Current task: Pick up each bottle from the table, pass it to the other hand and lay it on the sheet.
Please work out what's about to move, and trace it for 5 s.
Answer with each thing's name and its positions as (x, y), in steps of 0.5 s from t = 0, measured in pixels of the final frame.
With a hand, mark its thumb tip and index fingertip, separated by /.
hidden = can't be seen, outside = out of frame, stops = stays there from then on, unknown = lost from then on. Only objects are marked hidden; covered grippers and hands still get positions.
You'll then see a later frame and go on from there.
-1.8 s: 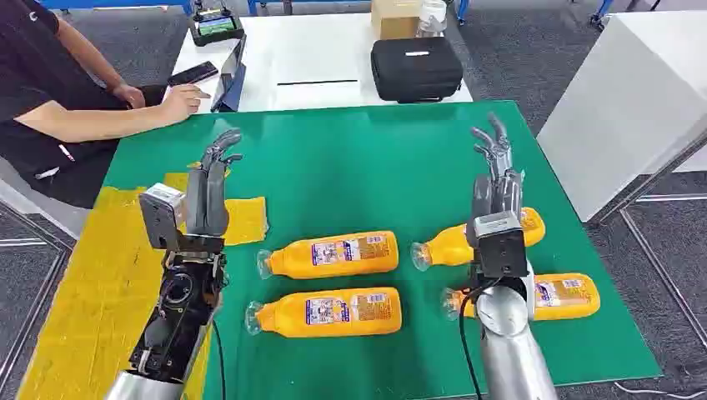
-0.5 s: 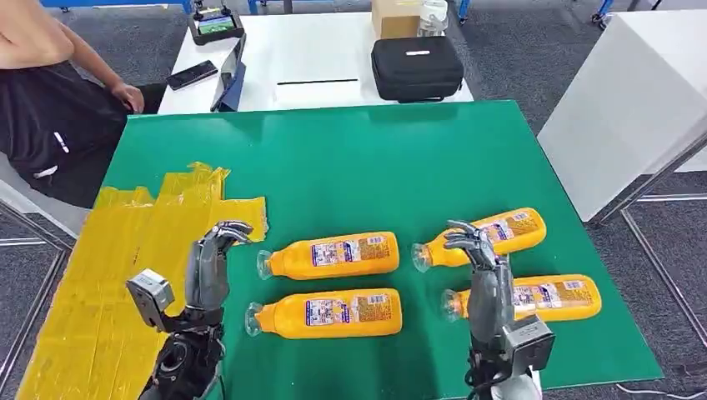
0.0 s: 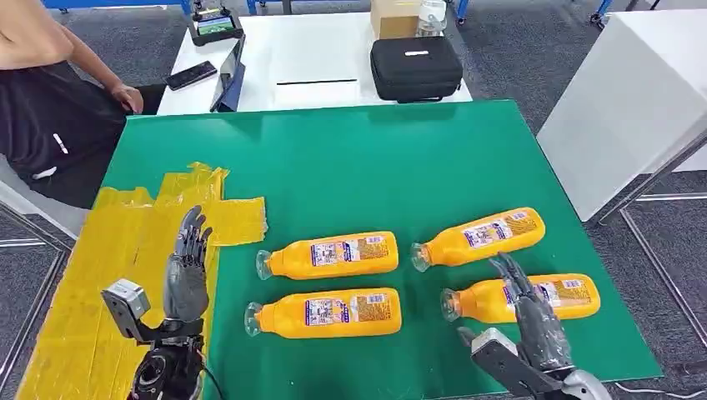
orange juice bottle: (524, 298) (523, 299) (523, 299) (523, 299) (522, 295) (522, 289) (521, 283) (509, 281) (511, 295) (490, 291) (432, 228)
left robot hand: (210, 230)/(199, 208) (208, 232)/(196, 209) (213, 228)/(202, 205) (221, 222)/(210, 198) (225, 220)/(214, 197) (228, 221)/(218, 199) (231, 222)/(221, 200) (235, 212)/(222, 189) (235, 210)/(224, 186) (240, 217)/(223, 189) (251, 224)/(224, 182)
right robot hand: (460, 329)/(492, 259) (505, 329)/(537, 267) (526, 325)/(556, 274) (528, 319)/(557, 278) (527, 313)/(553, 274) (526, 306)/(546, 266) (525, 299)/(538, 257) (509, 291)/(526, 260) (520, 308)/(525, 279) (505, 312)/(497, 275) (441, 263)/(447, 220)
human hand on the left: outside outside (119, 138)/(124, 149) (114, 154)/(120, 164) (107, 138)/(115, 148) (102, 95)/(111, 105) (97, 51)/(107, 62) (58, 25)/(57, 24) (65, 67)/(74, 77) (45, 126)/(48, 141) (34, 123)/(39, 136)
human hand on the right: (126, 105)/(139, 112) (128, 105)/(142, 112) (145, 104)/(158, 95) (157, 104)/(167, 85) (158, 105)/(168, 88) (156, 107)/(167, 91) (154, 108)/(167, 94) (65, 71)/(72, 67) (47, 31)/(48, 11) (54, 35)/(58, 13) (53, 34)/(57, 12)

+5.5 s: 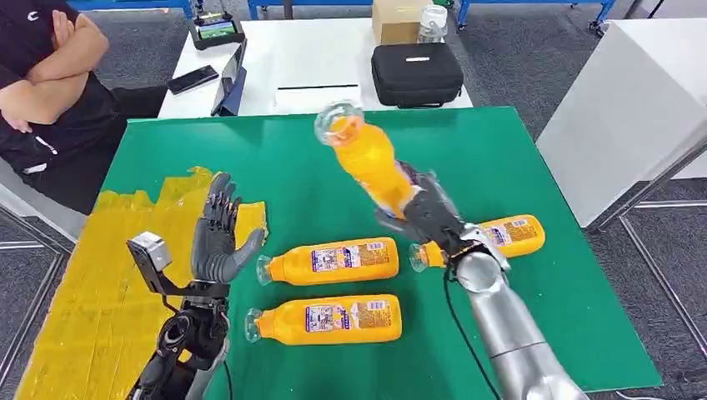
orange juice bottle: (374, 166) (323, 191) (271, 217) (252, 225) (242, 228) (235, 230) (232, 229) (223, 226) (206, 228) (189, 231) (181, 240)
left robot hand: (263, 231)/(224, 175) (265, 230)/(228, 172) (267, 230)/(232, 170) (259, 230)/(223, 171) (250, 231)/(210, 172) (242, 232)/(227, 189) (240, 232)/(228, 197) (236, 230)/(224, 192) (229, 237)/(224, 198) (222, 244)/(223, 204) (221, 251)/(215, 206)
right robot hand: (378, 214)/(398, 165) (341, 228)/(353, 186) (304, 243)/(307, 208) (287, 248)/(291, 211) (276, 252)/(282, 210) (269, 255)/(274, 210) (263, 253)/(270, 205) (271, 252)/(278, 200) (306, 264)/(304, 207) (342, 275)/(330, 215) (346, 320)/(324, 263)
human hand on the right: (53, 33)/(55, 11) (38, 29)/(39, 8) (24, 25)/(23, 5) (20, 24)/(18, 4) (19, 24)/(17, 4) (18, 24)/(15, 4) (18, 24)/(15, 4) (18, 24)/(16, 4) (18, 24)/(16, 4) (19, 24)/(16, 4) (24, 26)/(23, 5)

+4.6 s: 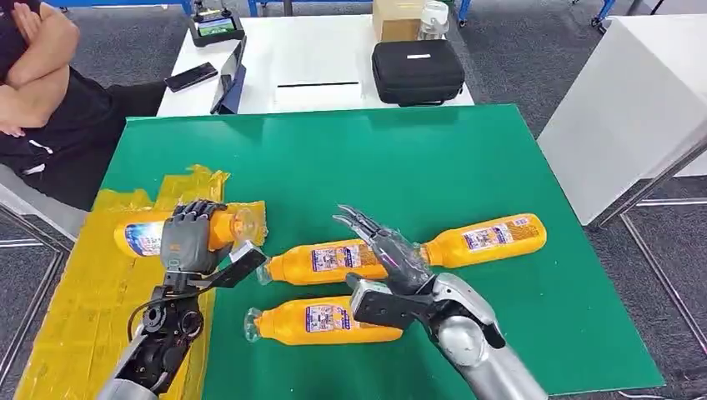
orange juice bottle: (186, 232) (180, 242) (192, 229) (197, 230) (161, 118) (155, 114) (167, 105) (173, 99) stops
orange juice bottle: (327, 320) (327, 320) (330, 322) (334, 323) (308, 316) (302, 307) (297, 317) (297, 324) stops
left robot hand: (221, 245)/(223, 206) (221, 252)/(213, 206) (215, 248)/(190, 202) (177, 230)/(139, 189) (158, 215)/(116, 168) (157, 208)/(114, 159) (155, 205)/(113, 157) (152, 206)/(112, 158) (142, 215)/(102, 167) (136, 225)/(94, 175) (140, 217)/(98, 166)
right robot hand: (349, 277)/(335, 217) (345, 330)/(321, 274) (358, 346)/(345, 289) (368, 356)/(360, 298) (335, 341)/(344, 294) (325, 336)/(334, 287) (328, 342)/(328, 298) (344, 345)/(332, 309) (366, 328)/(357, 288) (356, 316)/(354, 250) (318, 316)/(315, 255)
human hand on the left: (18, 126)/(24, 136) (20, 127)/(27, 137) (88, 110)/(98, 106) (148, 189)/(166, 177) (117, 126)/(133, 140) (144, 135)/(160, 157) (125, 111)/(142, 125) (84, 44)/(92, 40) (56, 12)/(51, 3) (44, 30)/(42, 11) (60, 39)/(62, 18)
human hand on the right: (19, 24)/(17, 4) (25, 27)/(24, 6) (31, 80)/(36, 77) (71, 96)/(80, 110) (78, 114)/(86, 126) (83, 118)/(90, 130) (87, 114)/(95, 126) (84, 128)/(93, 140) (41, 127)/(53, 137) (21, 128)/(32, 137) (33, 130)/(34, 136)

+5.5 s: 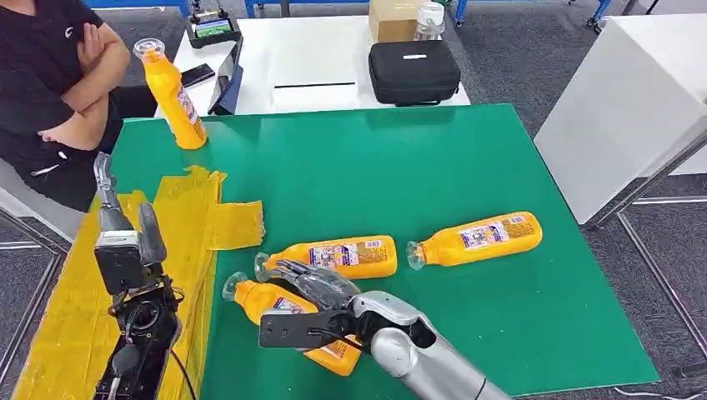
orange juice bottle: (297, 325) (298, 324) (299, 324) (298, 322) (298, 317) (327, 302) (346, 284) (333, 248) (320, 213) (296, 210) (264, 228)
left robot hand: (146, 204)/(105, 154) (146, 203)/(105, 153) (146, 202)/(106, 152) (141, 203)/(102, 155) (141, 204)/(103, 156) (146, 211)/(109, 171) (153, 219)/(122, 183) (169, 234)/(164, 182) (184, 250)/(206, 181) (203, 244)/(221, 178) (224, 224)/(216, 175)
right robot hand: (276, 318)/(268, 272) (281, 334)/(278, 285) (285, 349)/(288, 297) (282, 347)/(289, 294) (285, 341)/(294, 296) (321, 334)/(328, 281) (347, 321)/(353, 261) (336, 282)/(341, 226) (325, 244)/(329, 190) (302, 240)/(305, 187) (271, 259)/(275, 205)
human hand on the left: (82, 44)/(87, 23) (70, 41)/(73, 20) (59, 38)/(60, 17) (60, 40)/(61, 21) (60, 38)/(65, 18) (132, 37)/(146, 33) (188, 36)/(208, 44) (176, 35)/(194, 40) (165, 35)/(179, 36) (152, 24)/(165, 24) (140, 6)/(150, 6)
human hand on the right: (51, 131)/(40, 135) (38, 124)/(34, 131) (24, 117)/(29, 128) (27, 113)/(31, 125) outside outside (193, 11)/(207, 14) outside outside outside (160, 39)/(175, 48)

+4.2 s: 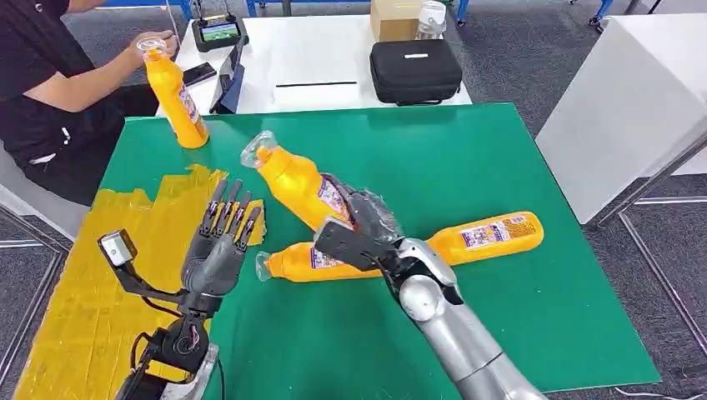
orange juice bottle: (315, 199) (283, 217) (256, 233) (246, 238) (268, 219) (280, 215) (282, 213) (282, 213) (273, 217) (262, 218) (255, 217)
left robot hand: (190, 256)/(223, 180) (211, 236)/(219, 177) (227, 218)/(215, 174) (220, 210)/(212, 170) (249, 208)/(236, 173) (262, 200)/(256, 173) (264, 195)/(265, 173) (262, 195)/(265, 174) (241, 185)/(243, 160) (226, 182)/(226, 155) (213, 181)/(213, 157)
right robot hand: (320, 229)/(324, 176) (290, 248)/(293, 194) (263, 265)/(267, 209) (254, 273)/(258, 210) (271, 249)/(279, 192) (281, 243)/(289, 188) (285, 241)/(292, 185) (285, 241)/(293, 184) (273, 245)/(303, 195) (276, 255)/(305, 200) (284, 255)/(307, 200)
human hand on the left: (160, 34)/(173, 34) (147, 16)/(159, 16) (138, 2)/(147, 3) (140, 2)/(150, 4) (127, 18)/(141, 28) (110, 45)/(124, 59) (137, 69)/(151, 80) (191, 91)/(209, 99) (199, 90)/(209, 93) (195, 86)/(204, 89) (196, 86)/(205, 88)
human hand on the right: outside outside (161, 36)/(176, 44) (168, 20)/(184, 28) (148, 49)/(161, 59) (142, 76)/(154, 88) (169, 68)/(180, 83) (212, 30)/(223, 47) (227, 26)/(235, 43) stops

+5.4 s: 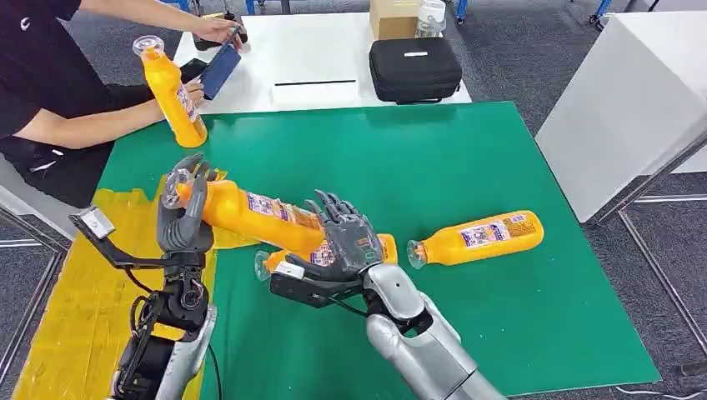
orange juice bottle: (246, 214) (211, 211) (180, 216) (180, 217) (199, 219) (223, 221) (230, 220) (192, 192) (138, 149) (137, 128) (156, 124)
left robot hand: (201, 178)/(201, 156) (165, 179)/(161, 163) (130, 185)/(123, 174) (125, 194)/(117, 182) (136, 204)/(122, 196) (152, 215)/(130, 212) (151, 233)/(131, 219) (95, 228)/(56, 192) (38, 227)/(15, 168) (44, 222)/(57, 159) (66, 211)/(93, 155)
right robot hand: (286, 256)/(307, 201) (297, 265)/(316, 206) (317, 272)/(334, 210) (326, 275)/(343, 215) (326, 276)/(343, 217) (324, 276)/(340, 218) (323, 278)/(338, 220) (331, 274)/(345, 217) (363, 270)/(376, 216) (372, 260)/(384, 208) (365, 252)/(376, 199)
human hand on the left: (196, 84)/(204, 86) (181, 83)/(191, 88) (154, 104)/(165, 114) (112, 153)/(123, 176) (134, 163)/(143, 185) (171, 163)/(179, 181) (195, 191)/(205, 206) (168, 187)/(168, 209) (99, 118)/(101, 137) (97, 76)/(106, 97) (126, 70)/(136, 97)
human hand on the right: (233, 24)/(241, 43) (237, 31)/(244, 49) (217, 37)/(226, 49) (165, 48)/(180, 42) (147, 73)/(163, 67) (137, 102)/(152, 100) (133, 114)/(148, 113) (130, 114)/(146, 113) (129, 114)/(145, 113) outside outside

